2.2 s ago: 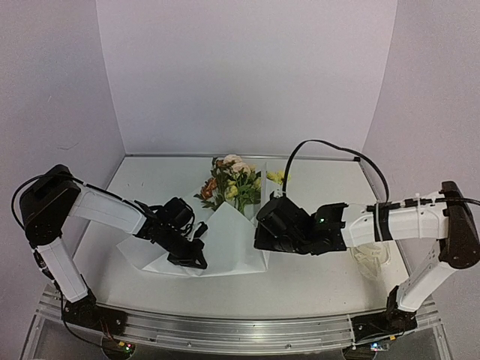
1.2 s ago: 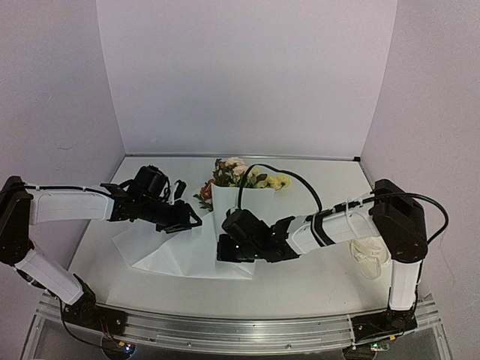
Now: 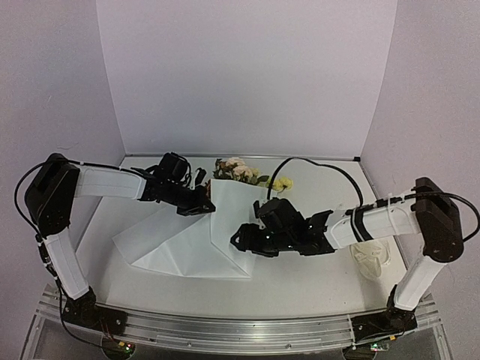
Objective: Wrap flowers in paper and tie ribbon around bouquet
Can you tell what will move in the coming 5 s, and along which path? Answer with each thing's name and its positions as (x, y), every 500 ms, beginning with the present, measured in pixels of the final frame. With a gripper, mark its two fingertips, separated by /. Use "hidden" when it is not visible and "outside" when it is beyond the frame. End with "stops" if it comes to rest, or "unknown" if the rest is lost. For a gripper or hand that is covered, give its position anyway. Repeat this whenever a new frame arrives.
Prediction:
robot's left gripper: (214, 209)/(214, 209) (212, 212)/(212, 212) (195, 189)/(202, 187) (220, 244)/(220, 244) (220, 246)/(220, 246) (218, 245)/(218, 245) (218, 246)/(218, 246) (216, 243)/(218, 242) (209, 225)/(212, 223) (163, 250)/(169, 246) (129, 263)/(140, 254)
robot's right gripper: (231, 241)/(248, 245) (234, 261)/(241, 264) (234, 261)/(241, 265) (235, 259)/(242, 263) (240, 248)/(246, 253) (250, 224)/(254, 230) (267, 199)/(270, 205) (274, 185)/(281, 193) (237, 205)/(245, 210) (239, 247)/(253, 250) (231, 246)/(247, 249)

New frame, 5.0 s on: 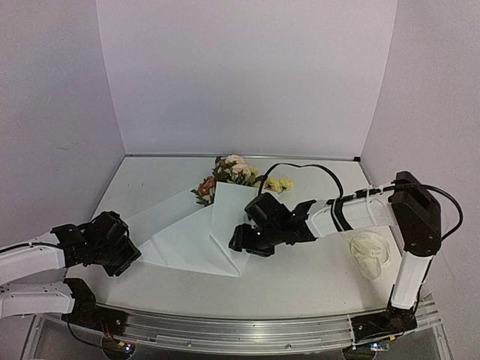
white wrapping paper: (199, 230) (199, 230) (199, 230) (200, 229) (202, 227) (203, 227) (204, 227) (209, 227) (220, 230) (227, 233) (228, 233)
robot's left gripper: (128, 263)/(139, 253) (127, 266)/(138, 255) (133, 260)/(137, 254) (134, 254)/(134, 254) (141, 232)/(141, 232) (142, 225)/(142, 225) (142, 227)/(142, 227) (142, 227)/(142, 227) (146, 231)/(146, 231) (146, 232)/(146, 232) (148, 236)/(148, 236)
robot's right gripper: (230, 246)/(246, 249) (219, 247)/(235, 251) (219, 250)/(235, 253) (215, 249)/(231, 252) (212, 250)/(228, 252) (211, 253)/(229, 253) (186, 249)/(207, 246) (189, 262)/(205, 256) (188, 264)/(207, 256) (260, 236)/(292, 236) (282, 275)/(303, 284)

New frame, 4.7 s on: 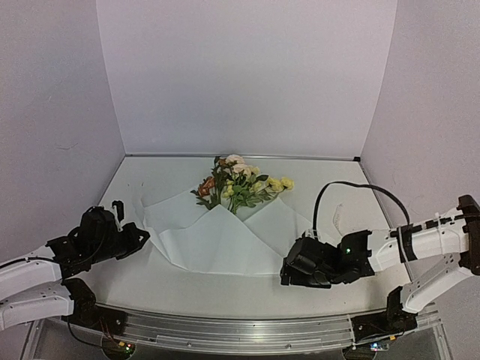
white wrapping paper: (228, 233) (228, 233) (226, 232) (217, 230) (212, 228) (216, 229) (220, 232) stops
robot's left gripper: (147, 235)/(147, 235) (148, 236)/(148, 236) (148, 235)/(148, 235) (148, 233)/(148, 233) (159, 231)/(159, 231) (184, 217)/(184, 217) (209, 228)/(209, 228) (217, 233)/(217, 233) (219, 235)/(219, 235) (222, 238)/(222, 238) (231, 243)/(231, 243)
robot's right gripper: (281, 273)/(309, 276) (284, 271)/(297, 280) (287, 265)/(294, 270) (281, 253)/(281, 253) (229, 248)/(229, 248) (208, 258)/(208, 258) (207, 259)/(209, 259) (213, 258)/(223, 258) (246, 256)/(255, 258) (237, 252)/(242, 254) (232, 253)/(237, 255)

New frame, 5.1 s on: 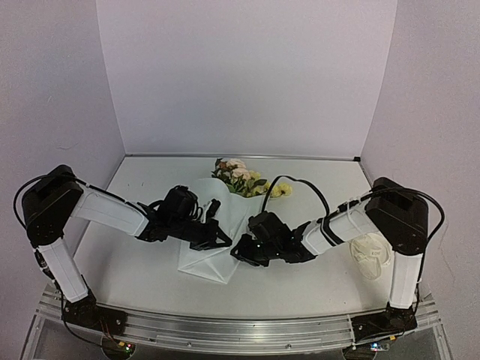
white wrapping paper: (220, 229) (222, 230) (223, 230) (223, 230) (223, 230) (224, 231) (226, 232) (227, 231) stops
robot's left gripper: (231, 243)/(231, 243) (230, 245)/(230, 245) (232, 246)/(232, 246) (233, 251)/(233, 251) (224, 233)/(229, 231) (204, 236)/(206, 235) (203, 242)/(206, 240) stops
robot's right gripper: (232, 252)/(238, 255) (236, 240)/(248, 247) (231, 232)/(245, 242) (232, 233)/(239, 239) (240, 241)/(240, 241) (243, 240)/(243, 240) (246, 235)/(253, 238) (252, 234)/(252, 234) (258, 242)/(262, 244) (249, 232)/(256, 233) (238, 251)/(245, 252)

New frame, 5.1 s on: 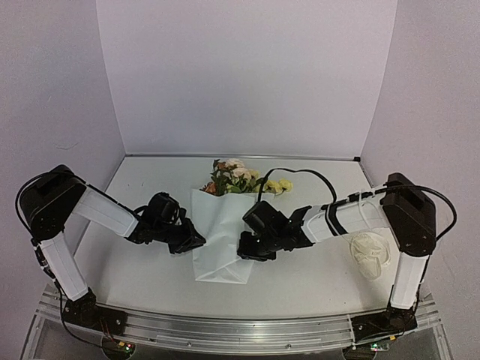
bunch of artificial flowers: (239, 200) (239, 200) (240, 200) (241, 200) (242, 200) (246, 200) (250, 200) stops
robot's left gripper: (203, 243)/(205, 241) (209, 245)/(213, 243) (201, 274)/(202, 273) (197, 266)/(199, 264) (201, 249)/(203, 247) (202, 242)/(203, 240) (203, 234)/(205, 232) (204, 263)/(206, 261) (207, 271)/(209, 270) (209, 272)/(210, 271) (210, 263)/(212, 262)
robot's right gripper: (239, 252)/(245, 253) (242, 254)/(247, 256) (242, 254)/(247, 255) (242, 254)/(247, 255) (242, 254)/(247, 255) (242, 253)/(247, 254) (243, 253)/(247, 255) (244, 254)/(249, 255) (250, 256)/(255, 257) (242, 247)/(248, 247) (241, 256)/(248, 256)

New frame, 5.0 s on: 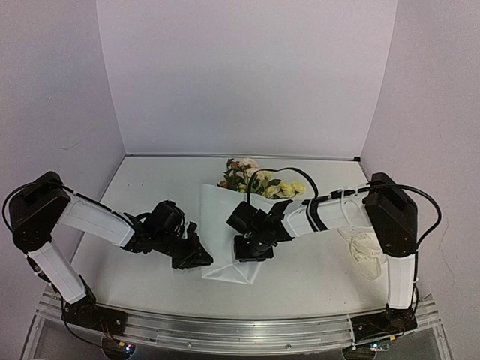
white wrapping paper: (239, 231) (239, 232) (239, 232) (239, 232) (239, 232) (239, 231) (240, 231) (242, 231) (245, 222) stops
bunch of artificial flowers: (251, 201) (251, 201) (251, 201) (251, 201) (251, 201) (252, 201) (252, 200) (252, 199) (257, 193) stops
robot's left gripper: (210, 262)/(212, 260) (206, 245)/(208, 243) (205, 236)/(207, 233) (204, 217)/(205, 214) (199, 194)/(201, 191) (186, 187)/(187, 184) (218, 210)/(219, 208) (230, 232)/(231, 231) (235, 219)/(236, 218) (234, 215)/(236, 213) (240, 221)/(242, 219)
robot's right gripper: (241, 256)/(248, 256) (241, 257)/(248, 256) (240, 257)/(247, 257) (240, 257)/(247, 257) (239, 257)/(246, 257) (246, 253)/(254, 253) (258, 244)/(268, 246) (259, 245)/(267, 248) (261, 236)/(271, 239) (263, 224)/(274, 227) (264, 249)/(270, 250)

